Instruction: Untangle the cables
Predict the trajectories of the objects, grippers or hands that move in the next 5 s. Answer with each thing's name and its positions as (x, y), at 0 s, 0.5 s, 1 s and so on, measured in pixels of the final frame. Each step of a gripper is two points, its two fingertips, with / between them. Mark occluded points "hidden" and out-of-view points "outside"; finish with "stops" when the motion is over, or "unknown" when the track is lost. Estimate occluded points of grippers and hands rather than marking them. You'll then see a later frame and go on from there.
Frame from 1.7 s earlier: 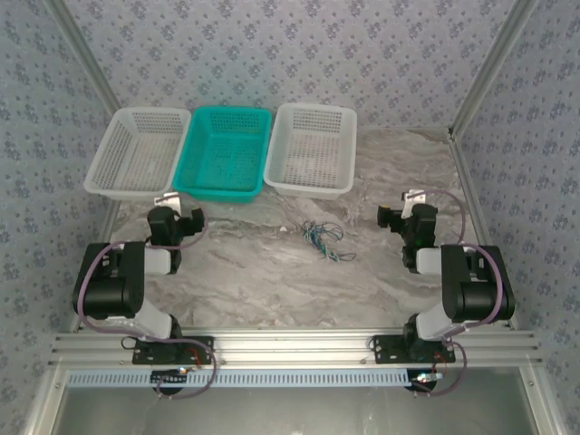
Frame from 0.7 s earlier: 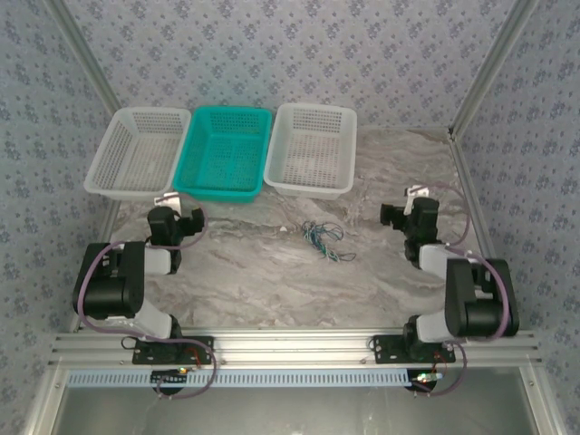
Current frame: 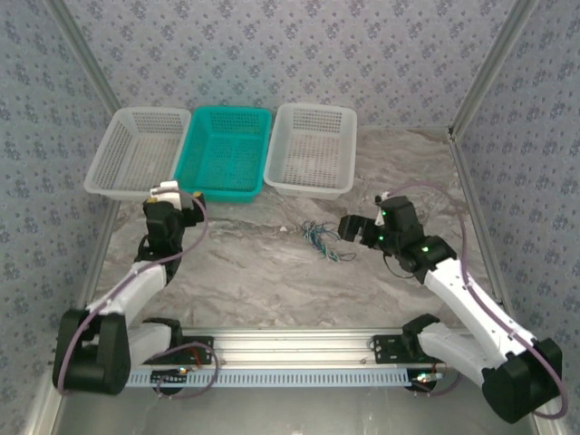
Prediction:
tangled cable bundle: (324, 240) (324, 240) (324, 240) (324, 240) (326, 239) (328, 235) (331, 231) (332, 228) (332, 226) (332, 224) (338, 226)
white cable: (322, 238) (322, 238) (322, 238) (322, 238) (323, 237) (325, 234) (328, 231) (329, 228) (330, 224) (328, 222) (330, 227)
robot's left gripper: (161, 199)/(195, 195) (221, 221)/(244, 212) (294, 217)/(314, 212) (307, 220)/(312, 219) (313, 217)/(313, 217) (318, 216)/(318, 216) (281, 200)/(281, 200) (266, 188)/(268, 188) (298, 221)/(310, 228) (314, 226)/(316, 228) (300, 218)/(300, 218)
robot's right gripper: (344, 224)/(373, 231) (327, 234)/(358, 239) (328, 239)/(358, 244) (330, 237)/(361, 243) (316, 234)/(346, 229) (322, 235)/(331, 229) (322, 227)/(324, 226) (327, 236)/(329, 235) (334, 225)/(336, 225) (327, 225)/(328, 225) (344, 228)/(345, 229)

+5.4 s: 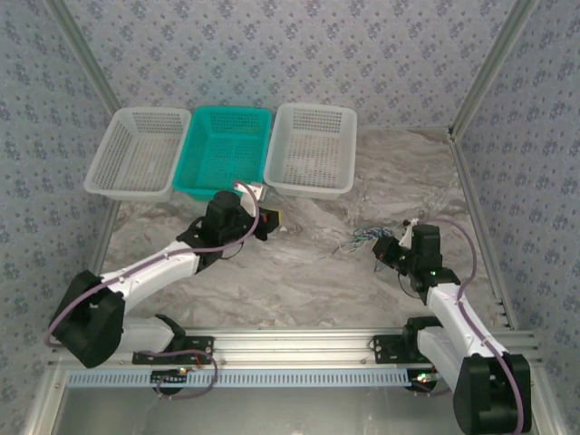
tangled cable bundle: (371, 240) (350, 228) (344, 229) (339, 229) (338, 229) (337, 226) (347, 230) (363, 238) (359, 238) (356, 238) (346, 236)
white cable: (361, 241) (337, 230) (333, 230) (329, 230) (329, 229) (326, 227) (335, 231) (353, 239) (350, 237) (347, 235) (336, 232)
robot's left gripper: (281, 214)/(281, 214) (319, 225)/(327, 233) (320, 225)/(326, 230) (313, 220)/(316, 223) (314, 222)/(318, 226) (315, 221)/(315, 221) (270, 202)/(270, 202) (291, 221)/(298, 225) (323, 247)/(331, 253) (338, 247)/(343, 254) (325, 246)/(325, 246)
robot's right gripper: (374, 244)/(376, 245) (350, 232)/(351, 232) (339, 232)/(340, 233) (338, 233)/(339, 233) (337, 232)/(338, 232) (336, 231)/(337, 232) (367, 239)/(368, 240) (362, 244)/(363, 244) (356, 246)/(357, 247) (353, 244)/(355, 245) (362, 246)/(370, 254)

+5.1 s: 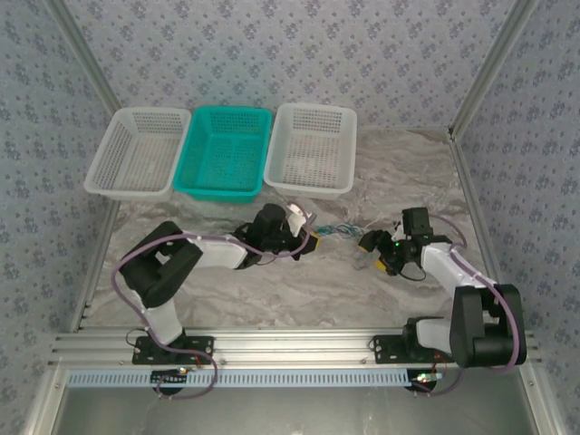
tangled cable bundle: (343, 236) (339, 245) (342, 249) (324, 256) (311, 246) (306, 237) (305, 238) (314, 233) (343, 229) (374, 239) (381, 245)
white cable: (333, 231) (330, 237) (333, 238) (321, 247) (313, 241) (309, 235) (306, 235) (304, 231) (307, 224) (314, 227) (319, 235)
robot's left gripper: (320, 241)/(320, 241) (321, 242)/(321, 242) (321, 239)/(321, 239) (314, 239)/(314, 239) (300, 233)/(300, 233) (302, 237)/(302, 237) (303, 236)/(303, 236) (275, 226)/(275, 226) (248, 220)/(248, 220) (220, 224)/(220, 224) (170, 193)/(170, 193)
robot's right gripper: (360, 246)/(375, 262) (346, 219)/(373, 212) (321, 223)/(332, 215) (319, 224)/(320, 224) (347, 225)/(348, 225) (323, 215)/(335, 214) (317, 223)/(321, 224) (333, 222)/(334, 222) (388, 220)/(388, 220) (409, 235)/(410, 235) (429, 247)/(430, 248)

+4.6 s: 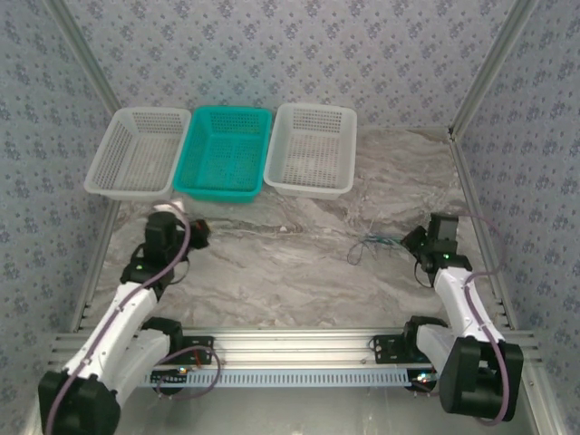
tangled cable bundle: (376, 244) (382, 246) (365, 241) (355, 237) (352, 231) (353, 226) (353, 225) (359, 229) (368, 236) (358, 228) (356, 223)
white cable: (313, 232) (321, 236) (332, 238) (336, 236) (336, 228) (337, 222) (336, 217) (341, 219) (348, 225) (339, 220) (338, 210)
robot's left gripper: (204, 222)/(204, 222) (191, 189)/(195, 188) (280, 224)/(292, 232) (300, 230)/(314, 248) (325, 227)/(335, 252) (323, 227)/(329, 240) (329, 228)/(329, 228) (304, 216)/(304, 216) (276, 206)/(276, 207) (317, 230)/(325, 246) (332, 222)/(332, 222)
robot's right gripper: (414, 239)/(415, 239) (420, 244)/(421, 244) (392, 218)/(393, 219) (385, 223)/(385, 224) (376, 219)/(376, 219) (379, 217)/(379, 217) (381, 217)/(381, 217) (389, 224)/(389, 224) (405, 233)/(405, 234) (392, 223)/(392, 224) (388, 221)/(391, 225)

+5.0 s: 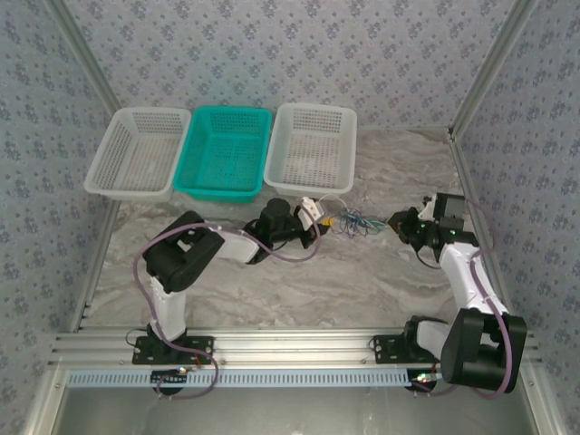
tangled cable bundle: (356, 223) (335, 222) (334, 223) (333, 225) (345, 227) (369, 243) (377, 246) (382, 251) (374, 253) (368, 255) (367, 257)
white cable: (338, 210) (338, 207) (333, 210) (328, 213) (312, 212) (307, 214) (287, 206) (240, 192) (247, 175) (248, 173) (230, 168)
robot's left gripper: (332, 221)/(332, 221) (327, 215)/(327, 215) (327, 219)/(327, 219) (304, 212)/(304, 212) (274, 196)/(274, 196) (247, 190)/(247, 190) (215, 181)/(215, 181) (189, 155)/(189, 155) (206, 107)/(206, 107) (220, 120)/(220, 120) (209, 126)/(209, 126)
robot's right gripper: (388, 222)/(390, 224) (366, 207)/(387, 211) (336, 207)/(353, 213) (358, 210)/(359, 211) (391, 221)/(392, 222) (424, 242)/(425, 243) (436, 251)/(437, 252) (443, 257)/(444, 258) (395, 226)/(419, 241) (308, 234)/(333, 214) (296, 226)/(304, 217)

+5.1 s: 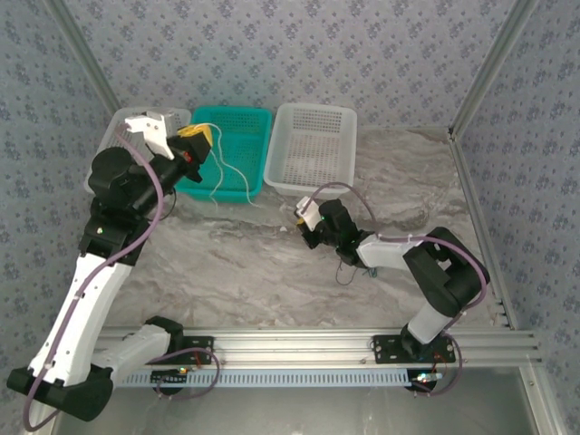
white cable: (226, 167) (240, 151) (255, 135) (269, 120) (300, 128) (316, 138) (310, 148) (299, 157) stops
robot's left gripper: (207, 127)/(207, 127) (152, 136)/(152, 136) (197, 90)/(197, 90) (273, 53)/(273, 53) (306, 87)/(306, 87) (344, 68)/(344, 68) (324, 106)/(324, 106) (285, 148)/(287, 149) (293, 112)/(317, 120) (326, 195)/(340, 212) (356, 222)/(360, 225)
robot's right gripper: (301, 220)/(301, 220) (358, 219)/(359, 219) (367, 223)/(368, 223) (368, 218)/(369, 218) (375, 223)/(376, 223) (377, 226)/(378, 226) (384, 228)/(385, 228) (385, 228)/(386, 229) (382, 212)/(383, 212) (366, 194)/(367, 194) (359, 196)/(359, 196)

